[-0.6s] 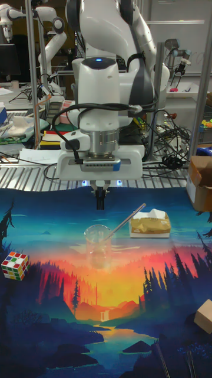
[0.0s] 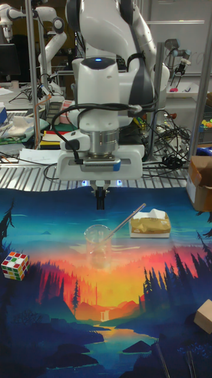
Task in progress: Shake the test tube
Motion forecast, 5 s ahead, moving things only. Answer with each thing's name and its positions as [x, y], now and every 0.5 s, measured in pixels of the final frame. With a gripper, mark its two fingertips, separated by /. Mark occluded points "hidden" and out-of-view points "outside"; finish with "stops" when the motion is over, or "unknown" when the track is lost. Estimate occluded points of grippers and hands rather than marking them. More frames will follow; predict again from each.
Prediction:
robot gripper: [99, 209]/[102, 209] [98, 207]/[106, 208] [97, 205]/[110, 206] [96, 203]/[114, 204] [96, 202]/[117, 202] [95, 200]/[121, 200] [94, 198]/[125, 199] [93, 196]/[129, 197] [103, 191]/[140, 194] [110, 191]/[147, 195] [118, 192]/[155, 199]

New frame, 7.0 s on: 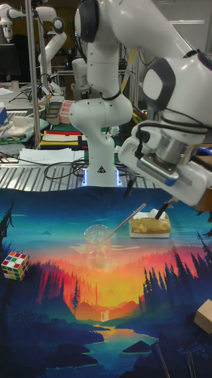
robot gripper: [126, 197]/[157, 219] [128, 200]/[154, 218] [130, 203]/[150, 217] [132, 205]/[147, 216] [134, 208]/[144, 215] [136, 211]/[140, 214] [135, 211]/[139, 214] stops

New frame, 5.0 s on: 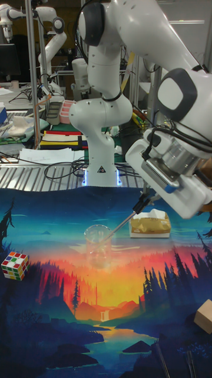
robot gripper: [134, 210]/[138, 214] [134, 210]/[138, 214] [134, 210]/[138, 214] [134, 210]/[138, 214] [134, 210]/[138, 214] [133, 209]/[139, 215] [129, 204]/[143, 220] [125, 200]/[147, 224] [124, 197]/[150, 224] [126, 196]/[152, 221] [127, 195]/[153, 220]

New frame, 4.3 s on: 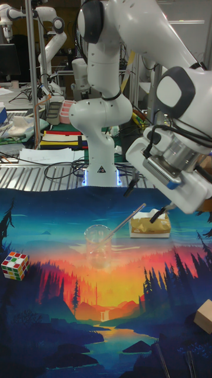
clear glass rod: [118, 229] [118, 229] [118, 229] [118, 229] [117, 229] [117, 228] [118, 226] [121, 220] [122, 215] [117, 205] [113, 196]
robot gripper: [125, 196]/[151, 222] [126, 195]/[153, 221] [127, 196]/[153, 220] [128, 196]/[152, 219] [131, 200]/[149, 216] [135, 204]/[145, 213] [137, 202]/[143, 207] [139, 193]/[144, 197] [138, 184]/[144, 188] [131, 171]/[138, 174] [123, 158]/[130, 160]

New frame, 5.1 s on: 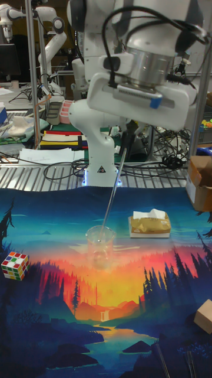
clear glass rod: [113, 195] [111, 192] [109, 189] [107, 186] [117, 183] [122, 182] [122, 181] [122, 180] [121, 182] [120, 183] [114, 181]
robot gripper: [121, 155]/[128, 157] [119, 152]/[126, 153] [116, 148]/[123, 150] [114, 145]/[121, 147] [118, 144]/[126, 144] [120, 142]/[128, 143] [120, 141]/[128, 142] [121, 141]/[128, 141] [121, 141]/[128, 142] [121, 141]/[128, 142] [117, 141]/[124, 142]

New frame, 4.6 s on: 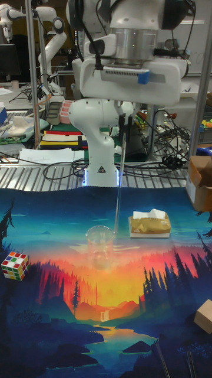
clear glass rod: [120, 183] [112, 181] [105, 178] [120, 177] [117, 176] [109, 177] [104, 177] [116, 176] [126, 175] [130, 178] [122, 183]
robot gripper: [121, 141]/[128, 142] [116, 141]/[123, 142] [111, 140]/[119, 141] [127, 137]/[134, 139] [123, 137]/[130, 139] [114, 138]/[121, 139] [109, 138]/[116, 139] [119, 137]/[127, 138] [129, 136]/[137, 137] [134, 140]/[141, 140] [124, 145]/[132, 146]

